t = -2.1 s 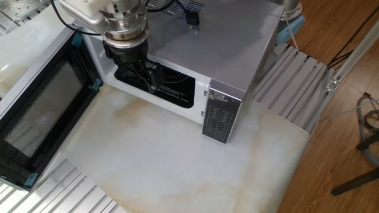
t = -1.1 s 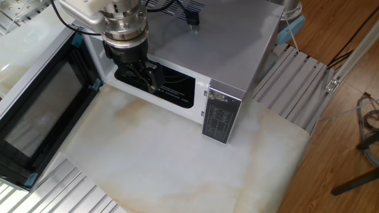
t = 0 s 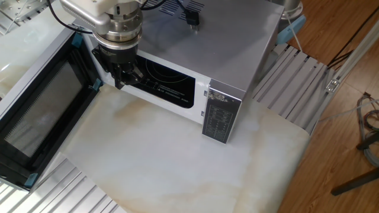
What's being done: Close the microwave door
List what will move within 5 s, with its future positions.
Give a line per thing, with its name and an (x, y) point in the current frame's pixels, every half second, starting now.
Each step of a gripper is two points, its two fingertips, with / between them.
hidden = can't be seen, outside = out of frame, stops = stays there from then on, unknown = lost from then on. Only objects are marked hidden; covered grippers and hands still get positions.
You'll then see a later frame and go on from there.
gripper: (120, 85)/(120, 84) (120, 84)/(120, 84) (120, 84)/(120, 83) (121, 84)/(121, 84) (122, 84)/(122, 84) (121, 84)/(121, 83) (121, 83)/(121, 83) (125, 84)/(125, 84) (133, 87)/(132, 87) (132, 89)/(132, 89) (117, 93)/(116, 93)

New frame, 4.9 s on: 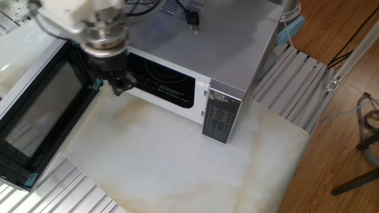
gripper: (121, 91)/(121, 91) (107, 103)/(107, 103) (100, 109)/(100, 108) (92, 114)/(92, 114) (90, 117)/(89, 116) (88, 110)/(88, 110) (77, 88)/(77, 87) (60, 67)/(60, 67) (46, 53)/(46, 53) (36, 46)/(36, 46) (33, 45)/(33, 45)

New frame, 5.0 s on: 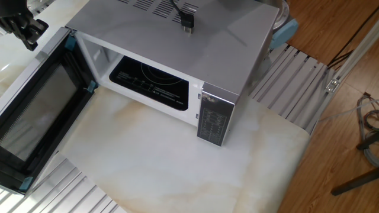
microwave door: (39, 112) (39, 112) (39, 112) (39, 113) (42, 117) (62, 117) (82, 118) (115, 108) (127, 103) stops
gripper: (33, 45)/(33, 45) (35, 46)/(35, 46) (30, 48)/(30, 48) (28, 57)/(28, 57) (28, 63)/(27, 62) (35, 67)/(34, 67) (55, 74)/(55, 74) (66, 77)/(66, 76) (83, 82)/(82, 82) (102, 92)/(102, 92) (112, 93)/(112, 92)

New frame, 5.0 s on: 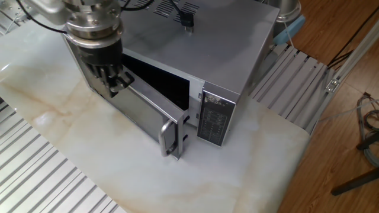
microwave door: (129, 101) (130, 98) (133, 88) stops
gripper: (112, 93)/(112, 92) (123, 89)/(123, 89) (135, 86)/(135, 85) (139, 84)/(139, 83) (134, 86)/(134, 86) (129, 87)/(129, 87) (127, 88)/(127, 87) (127, 89)/(126, 89) (128, 91)/(127, 91) (129, 92)/(129, 92) (134, 91)/(134, 91)

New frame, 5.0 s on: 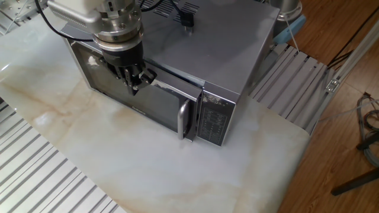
gripper: (134, 91)/(134, 91) (135, 88)/(135, 88) (136, 86)/(136, 86) (138, 82)/(138, 82) (142, 78)/(141, 77) (144, 74)/(144, 74) (145, 72)/(144, 72) (140, 69)/(139, 69) (140, 52)/(139, 52) (139, 37)/(139, 37) (135, 37)/(135, 37)

